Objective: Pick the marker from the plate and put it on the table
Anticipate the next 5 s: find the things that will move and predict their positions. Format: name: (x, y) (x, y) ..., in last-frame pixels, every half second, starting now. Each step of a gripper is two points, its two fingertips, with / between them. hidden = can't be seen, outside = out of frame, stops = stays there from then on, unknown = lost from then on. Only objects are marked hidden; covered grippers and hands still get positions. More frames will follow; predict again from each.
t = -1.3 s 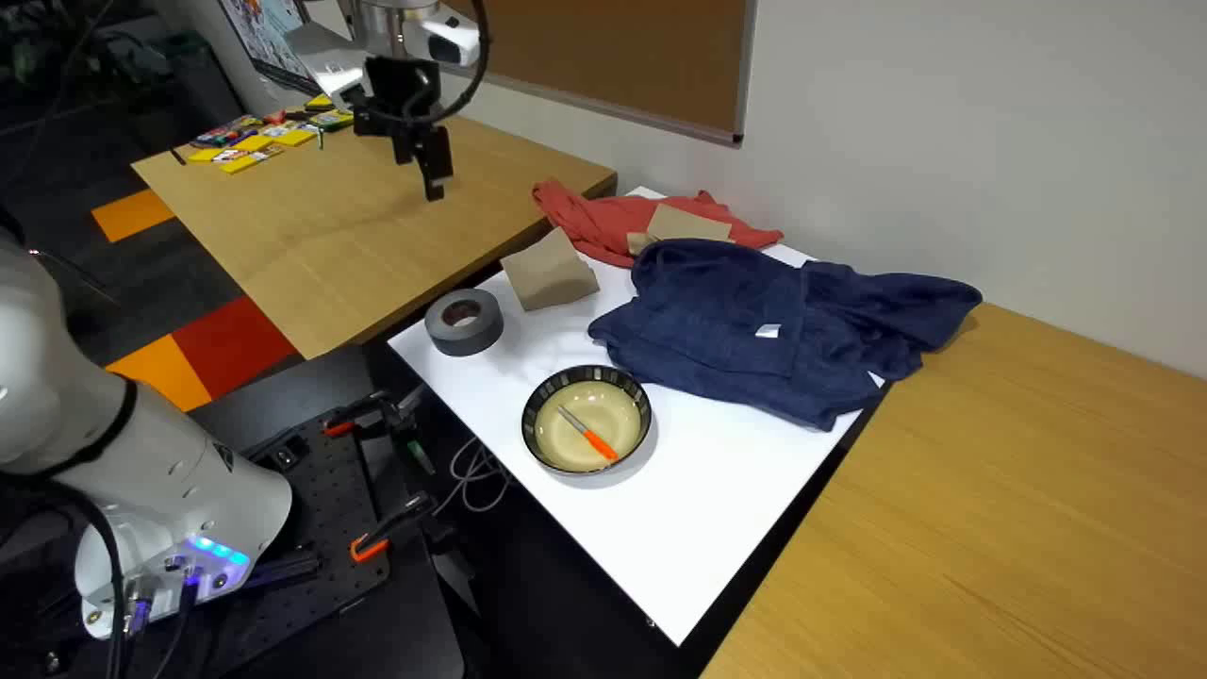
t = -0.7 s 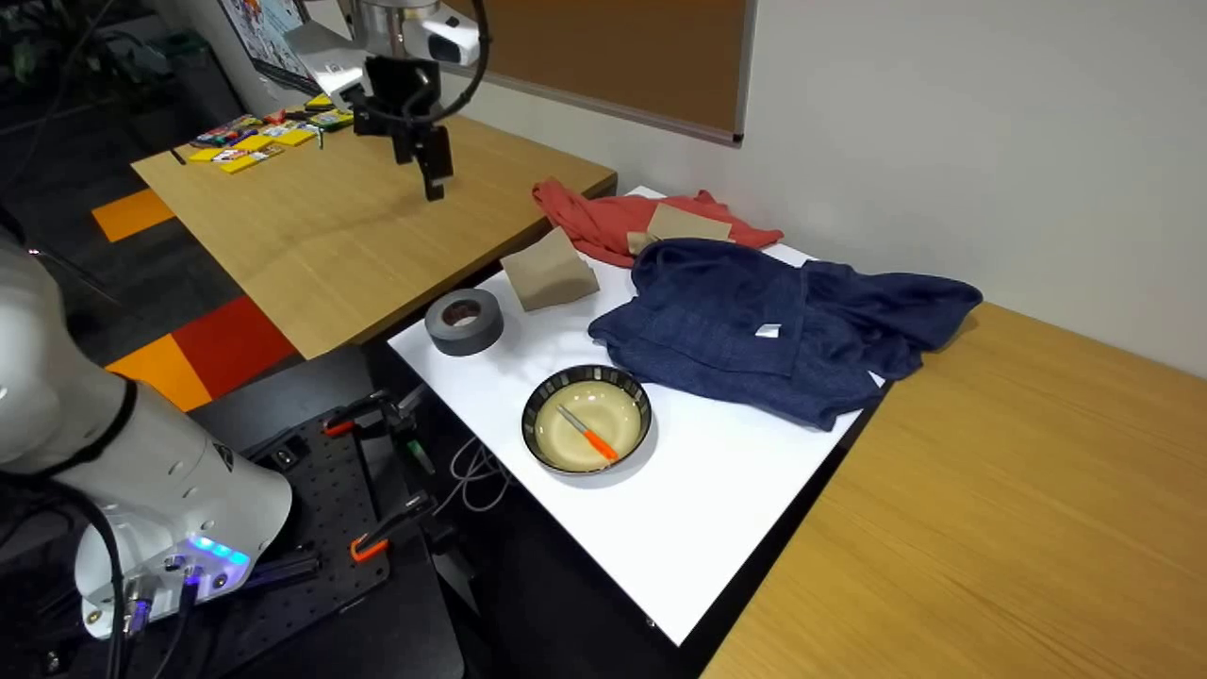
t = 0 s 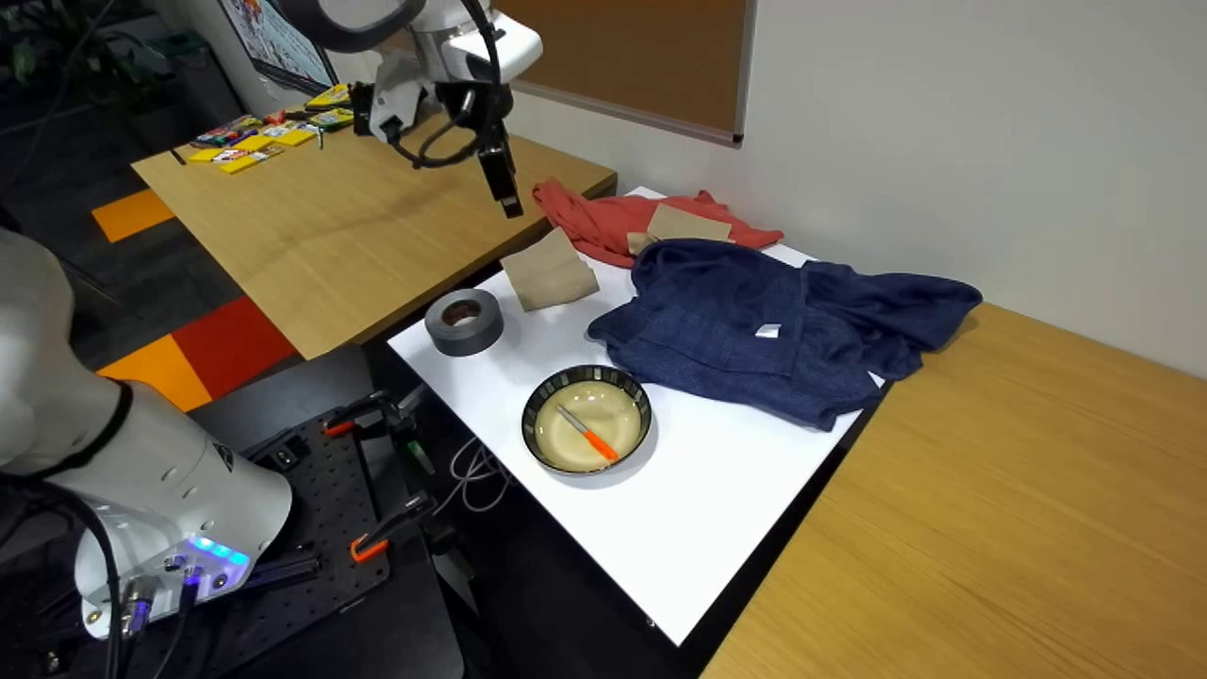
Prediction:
gray marker with orange cap: (588, 434) (588, 434) (588, 434) (588, 434) (588, 434) (588, 434) (588, 434) (588, 434) (589, 433) (594, 419) (595, 373)
gripper: (516, 212)/(508, 174) (540, 275)/(555, 233) (544, 336)/(581, 296) (549, 387)/(596, 354) (561, 411)/(604, 376) (562, 427)/(605, 394) (564, 435)/(607, 403) (568, 441)/(605, 412) (582, 437)/(596, 427) (592, 428)/(598, 423) (600, 384)/(607, 378)

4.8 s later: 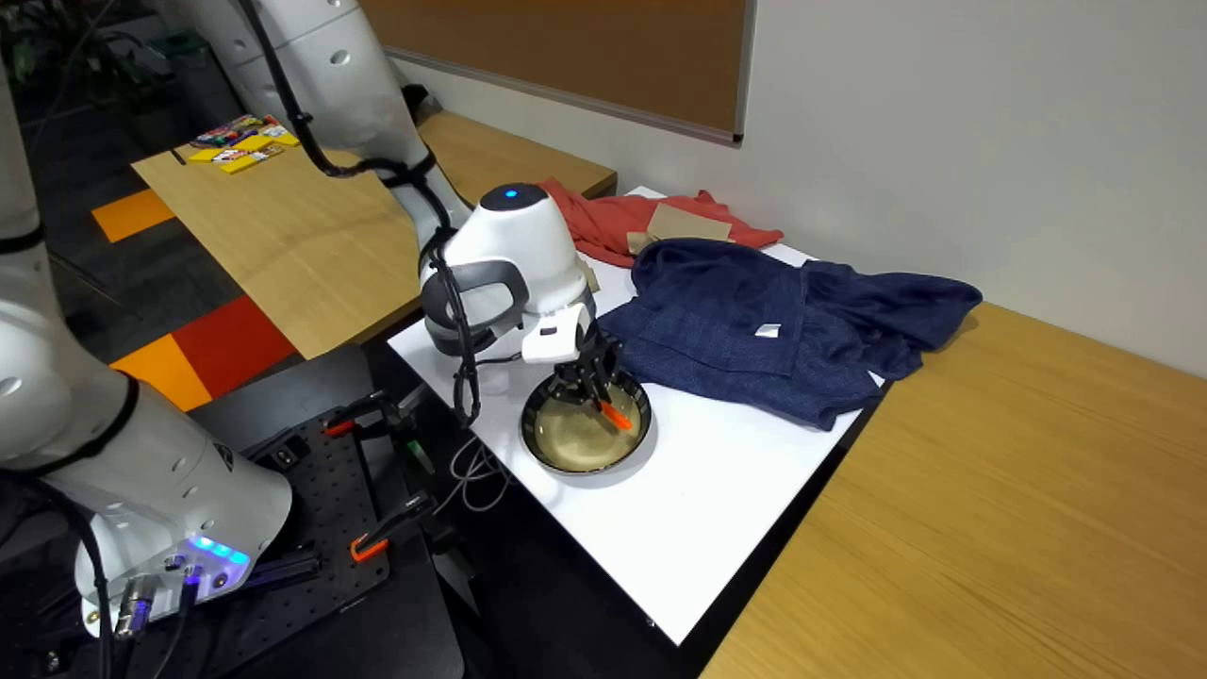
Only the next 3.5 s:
gray marker with orange cap: (598, 402) (591, 331) (553, 284) (518, 287) (517, 317) (529, 340) (534, 354) (536, 375)
gripper: (599, 407)/(605, 402) (595, 338)/(599, 331) (556, 287)/(557, 281) (519, 290)/(518, 285) (520, 323)/(518, 318) (534, 344)/(532, 339) (537, 355)/(534, 345) (545, 355)/(537, 326)

